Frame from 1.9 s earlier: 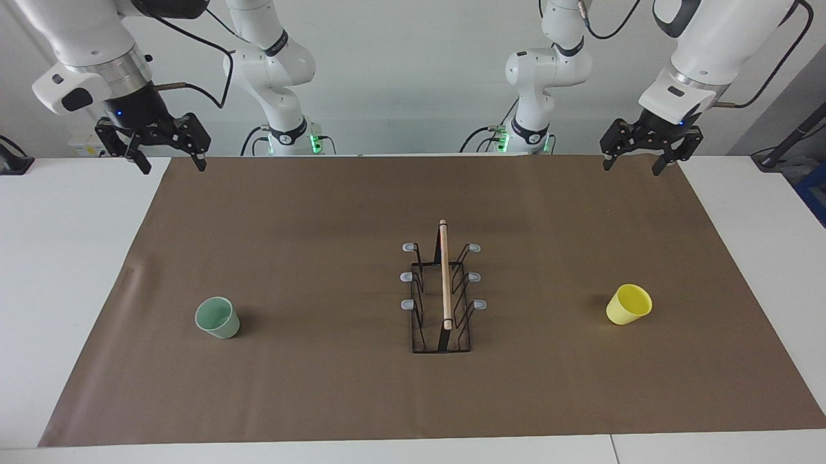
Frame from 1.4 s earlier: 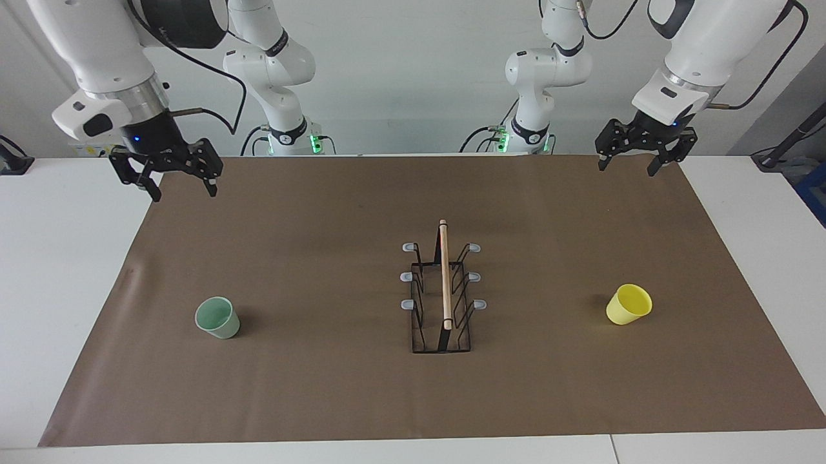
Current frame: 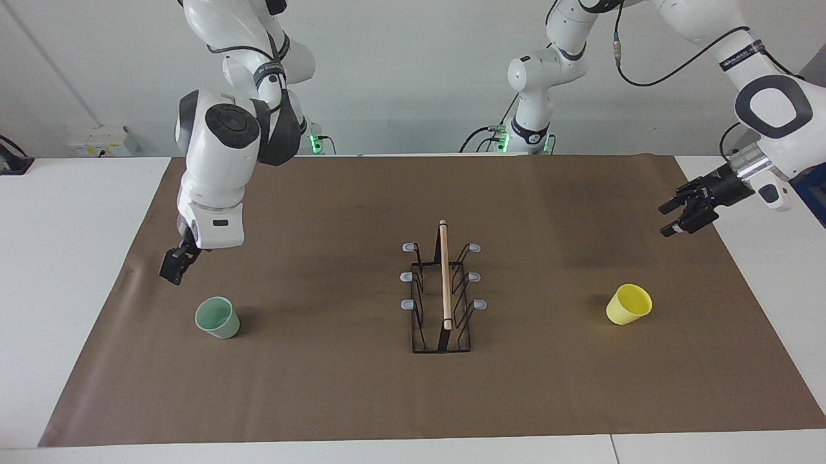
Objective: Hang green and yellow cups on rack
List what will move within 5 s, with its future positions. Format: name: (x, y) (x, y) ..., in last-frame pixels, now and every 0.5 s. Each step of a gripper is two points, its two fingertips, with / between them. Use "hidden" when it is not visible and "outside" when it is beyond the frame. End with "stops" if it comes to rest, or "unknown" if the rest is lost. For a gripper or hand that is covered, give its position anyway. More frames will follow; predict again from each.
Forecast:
green cup: (217, 317) (217, 317) (217, 317) (217, 317) (217, 317) (217, 317) (217, 317) (217, 317) (209, 316) (195, 316) (188, 317)
yellow cup: (629, 304) (629, 304) (629, 304) (629, 304) (629, 304) (629, 305) (629, 305) (628, 305) (625, 305) (620, 294) (606, 273)
robot's left gripper: (665, 233)/(663, 212) (674, 267)/(647, 240) (673, 288)/(639, 265) (653, 299)/(621, 276) (649, 308)/(616, 286) (646, 321)/(612, 299) (646, 327)/(610, 306) (638, 330)/(603, 309) (631, 331)/(606, 317) (631, 322)/(610, 308) (618, 302)/(605, 285)
robot's right gripper: (174, 280)/(203, 250) (184, 291)/(194, 258) (222, 313)/(217, 280) (250, 324)/(245, 293) (246, 332)/(243, 303) (242, 337)/(235, 308) (243, 330)/(235, 301) (238, 332)/(227, 303) (215, 338)/(204, 309) (197, 341)/(187, 313) (192, 341)/(188, 321)

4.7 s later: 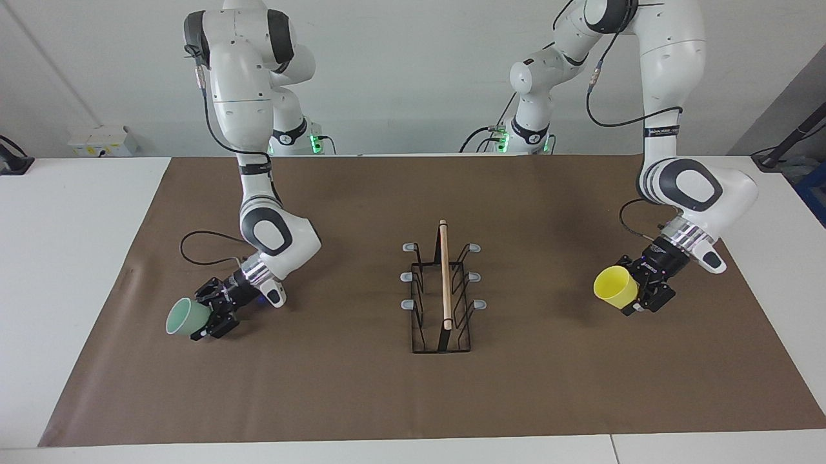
green cup: (188, 317) (187, 317) (176, 312) (226, 287) (269, 271) (291, 254) (292, 251) (304, 254) (313, 257) (334, 261) (344, 261)
yellow cup: (617, 287) (599, 265) (568, 247) (554, 229) (535, 226) (510, 231) (491, 233) (482, 231) stops
robot's left gripper: (625, 315)/(609, 300) (609, 292)/(599, 274) (578, 270)/(574, 249) (570, 248)/(567, 227) (557, 235)/(554, 216) (528, 244)/(530, 227) (509, 249)/(516, 231) (491, 245)/(501, 227) stops
robot's right gripper: (192, 340)/(185, 318) (189, 340)/(188, 320) (172, 334)/(183, 314) (220, 309)/(238, 289) (264, 290)/(288, 271) (294, 274)/(318, 252) (288, 275)/(311, 248) (308, 276)/(327, 248) (316, 279)/(334, 251) (334, 282)/(354, 256) (346, 281)/(366, 256)

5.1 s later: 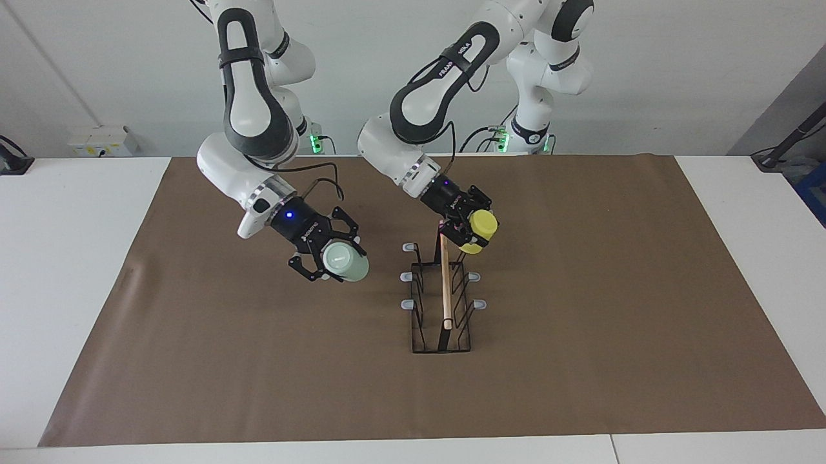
green cup: (345, 260) (345, 260) (351, 260) (374, 253) (391, 248) (409, 243) (411, 246) (408, 252) (409, 254) stops
yellow cup: (478, 232) (475, 237) (470, 256) stops
robot's left gripper: (489, 246)/(499, 229) (485, 248)/(497, 227) (479, 248)/(494, 222) (552, 249)/(562, 220) (637, 251)/(648, 220) (681, 234)/(704, 212) (632, 196)/(674, 192) (605, 188)/(647, 188) (621, 168)/(666, 170) (616, 161)/(661, 164) (616, 163)/(660, 165)
robot's right gripper: (346, 281)/(366, 257) (345, 281)/(366, 257) (352, 280)/(373, 256) (370, 275)/(392, 252) (388, 270)/(409, 248) (415, 258)/(435, 237) (409, 264)/(429, 244) (406, 270)/(426, 251) (406, 270)/(426, 251) (398, 273)/(428, 246) (364, 290)/(393, 263)

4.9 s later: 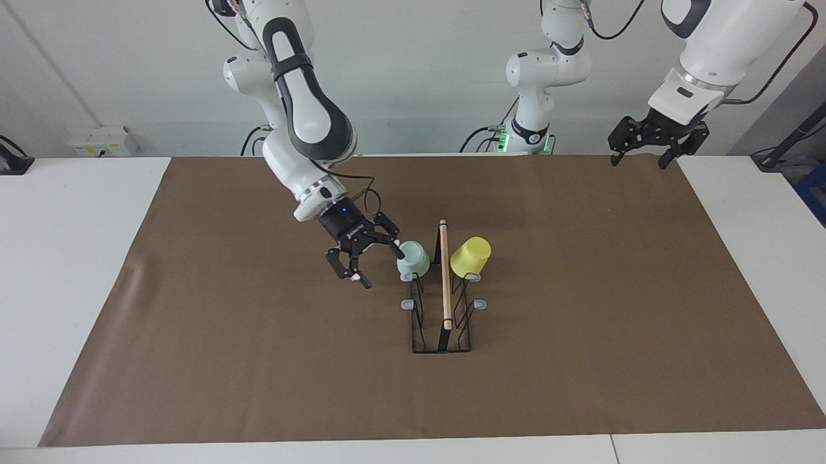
robot's right gripper: (371, 286)/(401, 260) (332, 305)/(355, 279) (267, 311)/(277, 283) (252, 291)/(249, 262) (223, 247)/(238, 211) (213, 208)/(250, 178) (208, 176)/(251, 155) (190, 178)/(235, 159) (188, 173)/(236, 162) (183, 172)/(232, 163) (169, 169)/(219, 161)

